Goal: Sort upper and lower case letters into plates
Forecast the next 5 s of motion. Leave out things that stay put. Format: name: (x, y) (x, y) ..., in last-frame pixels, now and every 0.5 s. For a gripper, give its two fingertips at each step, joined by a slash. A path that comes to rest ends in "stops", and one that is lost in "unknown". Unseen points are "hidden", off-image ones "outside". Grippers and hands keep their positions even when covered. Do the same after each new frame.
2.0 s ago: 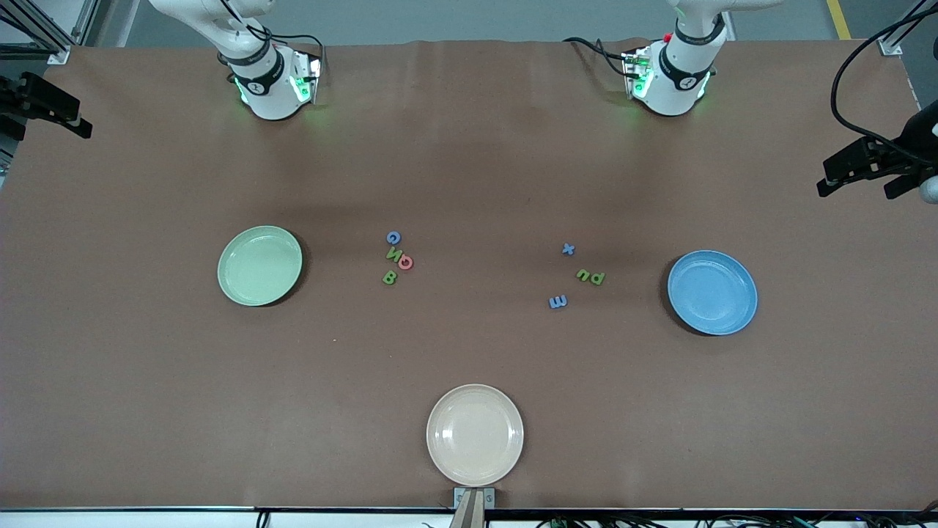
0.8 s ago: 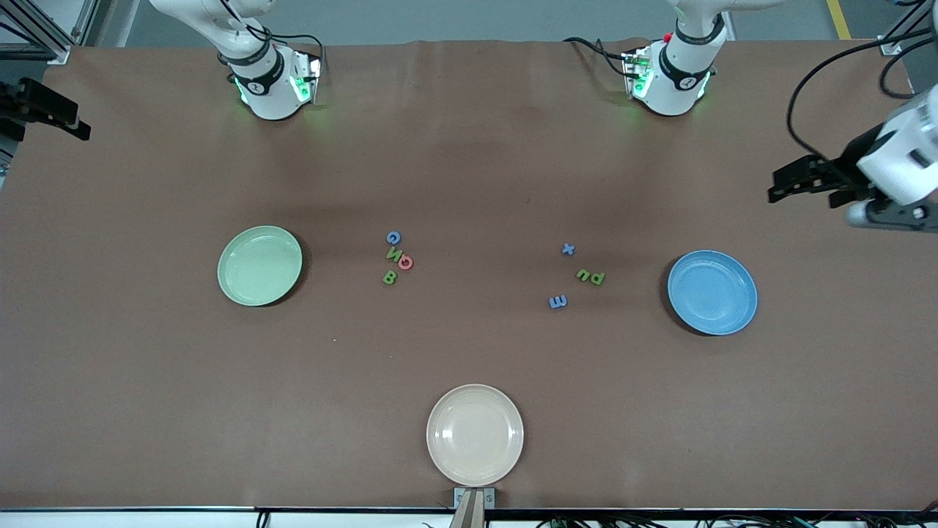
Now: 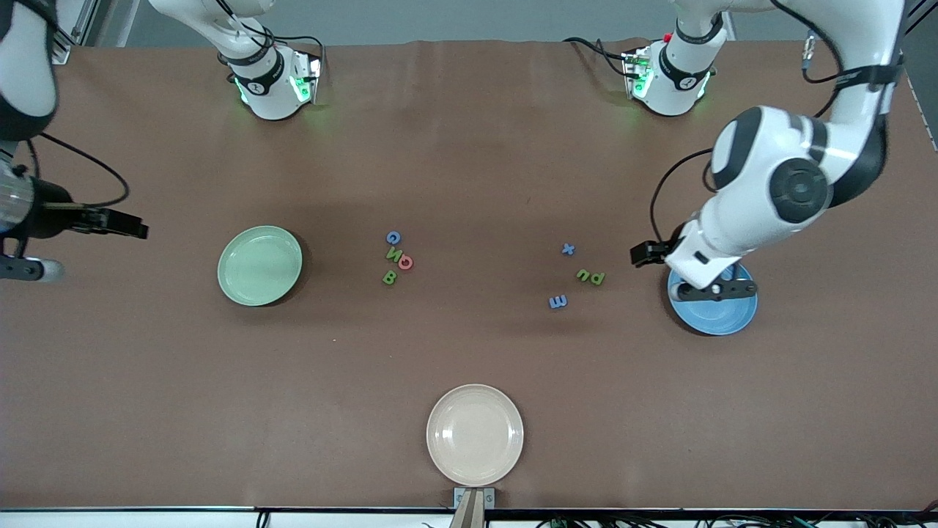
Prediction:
robot's left gripper: (637, 264)/(682, 261) (597, 277)/(638, 272) (557, 292)/(593, 280) (546, 309)/(580, 294) (539, 315)/(572, 301) (542, 310)/(571, 298) (545, 308)/(567, 299) (547, 304)/(562, 299) (572, 299)/(588, 294) (640, 279)/(658, 276) (693, 274)/(710, 274)
robot's right gripper: (96, 227)/(147, 232) (230, 255)/(272, 274) (317, 282)/(352, 303) (361, 284)/(392, 303) (373, 282)/(400, 297) (375, 276)/(398, 290) (382, 270)/(403, 282) (383, 270)/(400, 280) (383, 275)/(392, 280) (316, 276)/(325, 280) (252, 262)/(262, 264)

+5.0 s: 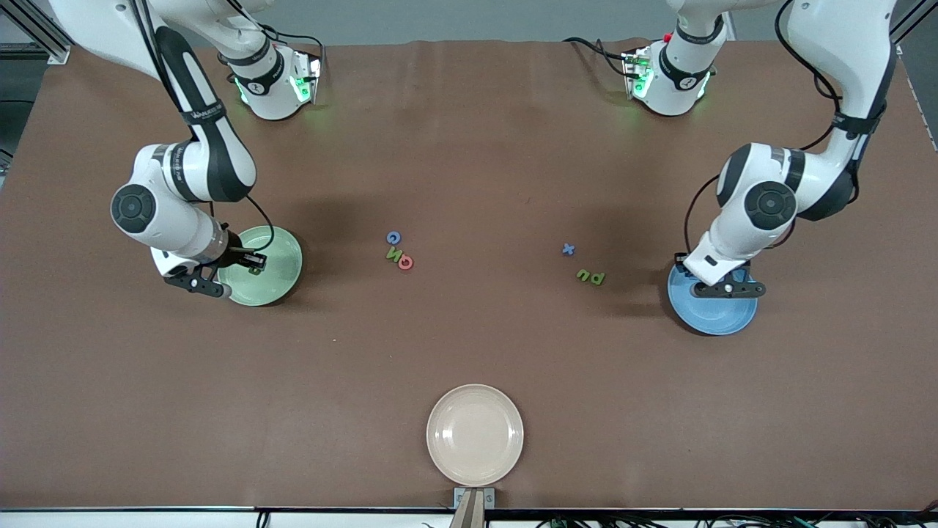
robot's left gripper: (689, 274)/(706, 274) (707, 272)/(723, 273) (699, 273)/(718, 275) (665, 279)/(706, 286) (611, 264)/(648, 278) (597, 261)/(629, 279) (592, 267)/(623, 285) (587, 273)/(617, 291) (589, 280)/(616, 296) (589, 281)/(613, 294) (594, 286)/(608, 293)
robot's right gripper: (254, 263)/(263, 265) (261, 248)/(270, 250) (252, 246)/(277, 252) (265, 252)/(299, 262) (337, 237)/(371, 248) (361, 231)/(395, 242) (382, 232)/(407, 240) (386, 235)/(402, 240) (388, 236)/(400, 241) (337, 249)/(349, 253) (255, 252)/(269, 254)

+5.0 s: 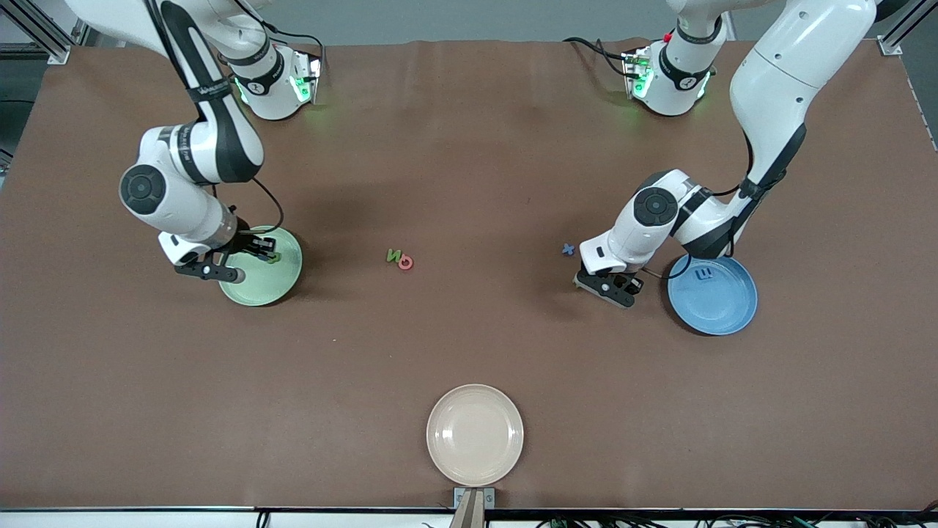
robot's left gripper: (594, 285)/(609, 293) (596, 287)/(607, 293) (594, 286)/(608, 293) (597, 283)/(614, 292) (605, 272)/(623, 280) (603, 270)/(621, 277) (603, 268)/(621, 275) (605, 269)/(619, 274) (610, 275)/(624, 280) (665, 278)/(680, 283) (719, 279)/(734, 285)
robot's right gripper: (259, 252)/(272, 254) (240, 253)/(253, 255) (247, 253)/(259, 254) (237, 252)/(261, 255) (262, 251)/(297, 260) (329, 248)/(357, 269) (364, 247)/(383, 276) (383, 240)/(398, 267) (390, 246)/(400, 264) (389, 249)/(399, 267) (386, 250)/(399, 274)

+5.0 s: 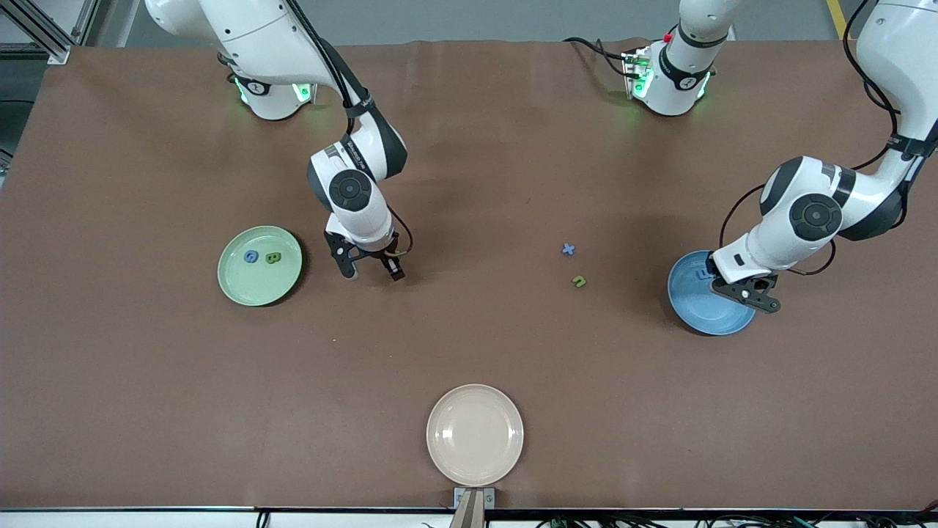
robot's left gripper: (717, 279)/(732, 285) (716, 280)/(731, 286) (717, 281)/(732, 287) (715, 283)/(737, 292) (681, 281)/(722, 291) (598, 277)/(637, 267) (566, 283)/(599, 267) (567, 288)/(598, 272) (566, 284)/(590, 272) (569, 284)/(588, 274) (573, 283)/(583, 277)
robot's right gripper: (386, 250)/(399, 274) (386, 251)/(398, 273) (391, 259)/(399, 271) (391, 263)/(393, 266) (344, 264)/(347, 267) (282, 256)/(286, 258) (254, 262)/(259, 265) (241, 254)/(269, 270) (277, 250)/(309, 270) (337, 252)/(368, 269) (370, 248)/(403, 260)

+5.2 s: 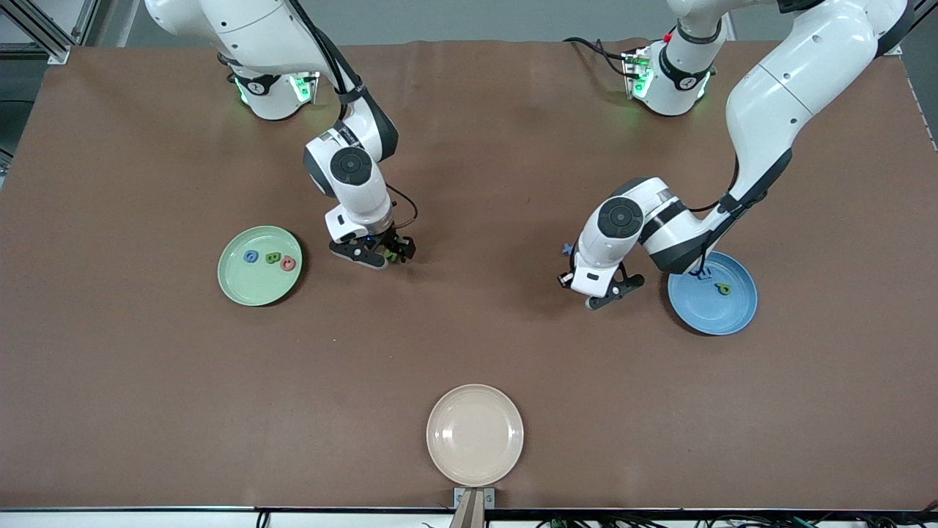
green letter N: (391, 257) (390, 257) hidden hidden hidden hidden (255, 287) stops
robot's left gripper: (575, 284)/(584, 279) (609, 293)/(619, 288) (678, 287)/(690, 285) (694, 292)/(706, 290) (693, 293)/(706, 292) (669, 288)/(708, 286) (586, 261)/(626, 266) (551, 248)/(589, 253) (551, 245)/(586, 250) (555, 246)/(583, 250) (558, 247)/(578, 250)
robot's right gripper: (374, 249)/(405, 259) (378, 250)/(403, 258) (385, 253)/(397, 257) (351, 265)/(363, 269) (260, 278)/(274, 280) (235, 282)/(248, 283) (236, 281)/(259, 282) (199, 275)/(241, 277) (88, 265)/(140, 267) (79, 267)/(129, 270) (74, 269)/(125, 271)

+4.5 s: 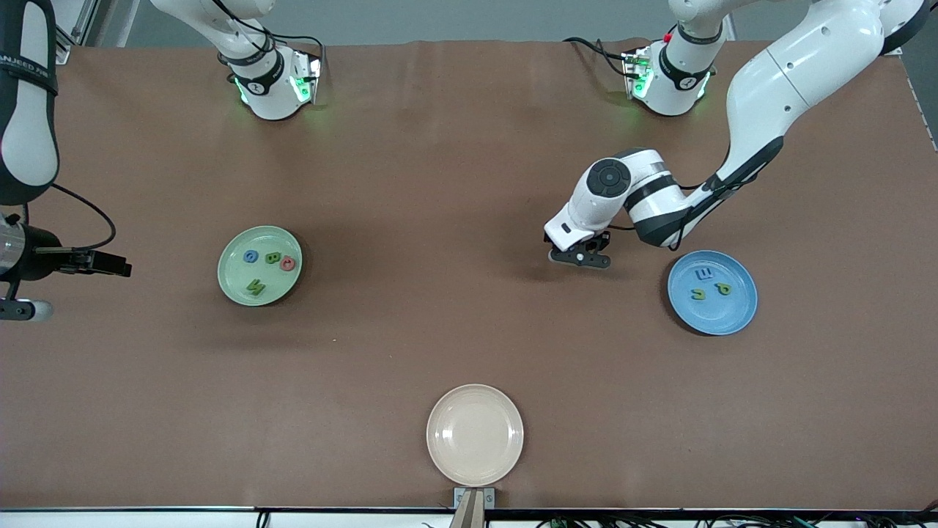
robot's left gripper: (555, 246)/(583, 250) (558, 247)/(578, 250) (563, 249)/(575, 251) (570, 251)/(580, 253) (631, 276)/(643, 277) (699, 291)/(712, 294) (726, 305)/(738, 307) (716, 310)/(728, 313) (714, 311)/(745, 317) (711, 310)/(752, 318) (720, 299)/(762, 308)
robot's right gripper: (77, 267)/(127, 270) (76, 268)/(127, 270) (88, 258)/(138, 259) (88, 241)/(140, 241) (74, 216)/(129, 215) (56, 181)/(113, 180) (48, 170)/(107, 169) (42, 169)/(101, 167) (28, 159)/(89, 157) (33, 153)/(93, 151) (31, 151)/(91, 150)

